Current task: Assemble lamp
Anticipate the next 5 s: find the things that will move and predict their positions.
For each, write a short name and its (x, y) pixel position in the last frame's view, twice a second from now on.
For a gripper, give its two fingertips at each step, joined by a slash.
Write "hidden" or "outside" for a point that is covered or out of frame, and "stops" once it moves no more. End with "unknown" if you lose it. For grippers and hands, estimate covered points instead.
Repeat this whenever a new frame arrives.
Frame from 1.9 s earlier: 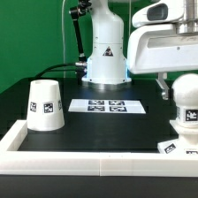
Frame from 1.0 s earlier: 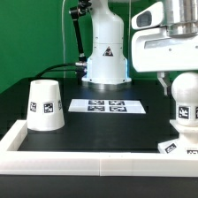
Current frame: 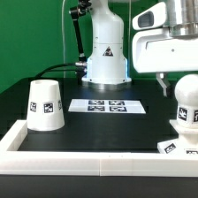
gripper: (174, 96)/outside (173, 99)/outside (181, 97)/outside (190, 97)/outside (191, 97)/outside (185, 97)/outside (178, 96)/outside (174, 95)/outside (174, 95)/outside (178, 95)/outside (183, 94)/outside

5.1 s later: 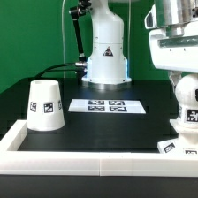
gripper: (182, 94)/outside (184, 93)/outside (181, 90)/outside (183, 80)/outside (178, 80)/outside (171, 81)/outside (147, 82)/(184, 84) (123, 84)/(158, 86) (96, 84)/(130, 84) (67, 84)/(100, 84) (56, 76)/(89, 76)

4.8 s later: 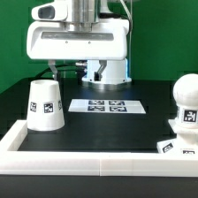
white lamp shade: (45, 106) (45, 106) (45, 106) (47, 106) (46, 104) (62, 100) (78, 81) (91, 74) (123, 56) (136, 50) (168, 41)
gripper: (60, 80)/(93, 80) (50, 78)/(82, 78) (43, 90)/(75, 89) (50, 92)/(68, 91) (58, 92)/(60, 91) (78, 89)/(80, 89) (94, 61)/(96, 61) (98, 60)/(100, 59) (143, 35)/(145, 35) (150, 33)/(152, 32) (192, 18)/(195, 17)

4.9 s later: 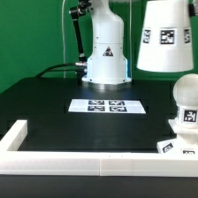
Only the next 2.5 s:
white lamp shade: (166, 37) (174, 54) (182, 71) (187, 89) (189, 105) (189, 105)
gripper: (185, 17)/(188, 16) outside outside outside (179, 62)/outside (180, 44)/outside

